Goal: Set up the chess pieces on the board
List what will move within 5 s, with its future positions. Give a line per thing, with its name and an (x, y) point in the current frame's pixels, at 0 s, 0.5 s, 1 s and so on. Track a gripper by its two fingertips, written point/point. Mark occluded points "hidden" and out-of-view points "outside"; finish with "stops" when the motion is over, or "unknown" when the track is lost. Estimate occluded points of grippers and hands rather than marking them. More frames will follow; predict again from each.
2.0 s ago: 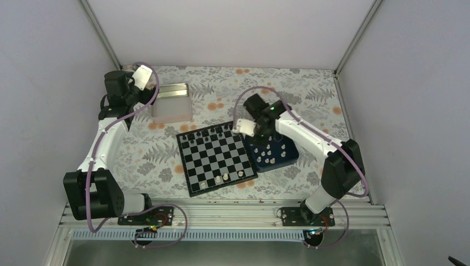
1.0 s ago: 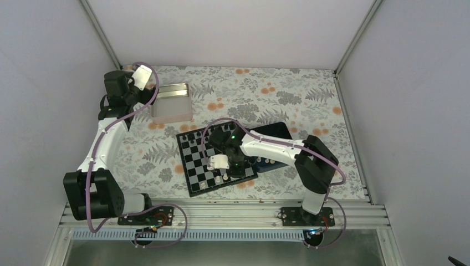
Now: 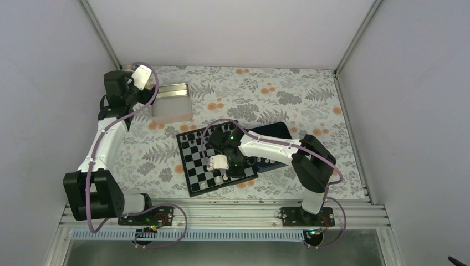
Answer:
robot's right gripper: (234, 175)/(234, 173) (234, 175)/(234, 173) (235, 177)/(235, 171) (246, 158)/(248, 148) (275, 145)/(279, 138) (266, 151)/(269, 144) (260, 159)/(262, 153) (259, 159)/(260, 153) stops

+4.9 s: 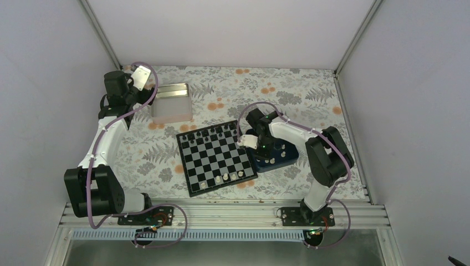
robot's right gripper: (259, 159)/(259, 156) (257, 138)/(258, 135) (217, 154)/(217, 152) (198, 181)/(197, 179) (197, 186)/(196, 183) (196, 186)/(195, 184) (196, 188)/(194, 183) (197, 168)/(195, 156) (264, 127)/(269, 117) (280, 133)/(285, 125) (285, 149)/(290, 142)

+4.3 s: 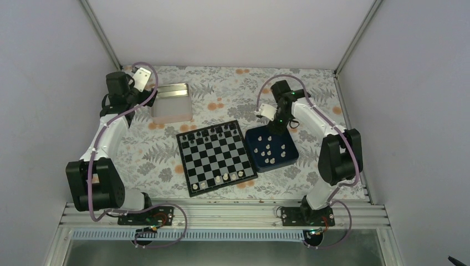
robot's right gripper: (272, 132)/(277, 124) (285, 147)/(289, 140) (284, 148)/(288, 142) (283, 148)/(286, 143) (284, 148)/(286, 144) (284, 146)/(285, 145) (265, 128)/(265, 127) (217, 145)/(217, 144) (197, 171)/(197, 169) (195, 174)/(194, 173) (193, 179)/(192, 177)

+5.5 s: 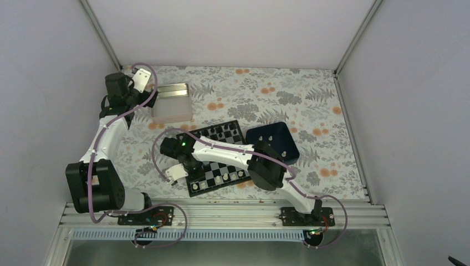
robot's right gripper: (194, 179)/(193, 178) (196, 179)/(193, 172) (240, 125)/(241, 119) (266, 130)/(269, 125) (270, 136)/(273, 131) (271, 139)/(274, 134) (271, 138)/(272, 136) (264, 127)/(265, 126) (216, 146)/(216, 144) (205, 170)/(205, 168) (201, 178)/(200, 175)

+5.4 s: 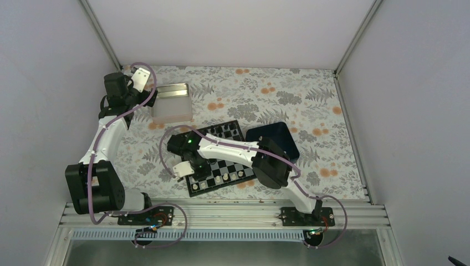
robot's right gripper: (201, 178)/(200, 175) (201, 178)/(199, 174) (220, 146)/(220, 141) (260, 134)/(262, 129) (261, 137)/(263, 132) (260, 139)/(262, 135) (261, 137)/(262, 136) (233, 130)/(233, 128) (212, 162)/(212, 160) (210, 173)/(209, 172) (210, 176)/(209, 174)

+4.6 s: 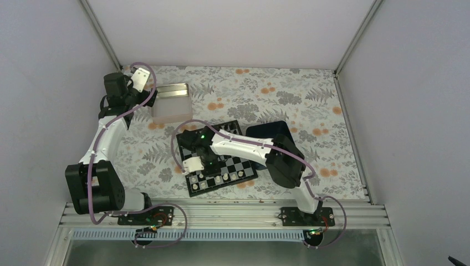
robot's right gripper: (209, 175)/(209, 173) (210, 176)/(209, 173) (210, 176)/(208, 171) (223, 146)/(223, 140) (255, 137)/(257, 130) (267, 139)/(269, 133) (268, 145)/(271, 139) (269, 144)/(270, 142) (254, 131)/(255, 129) (223, 158)/(223, 155) (217, 170)/(217, 168)

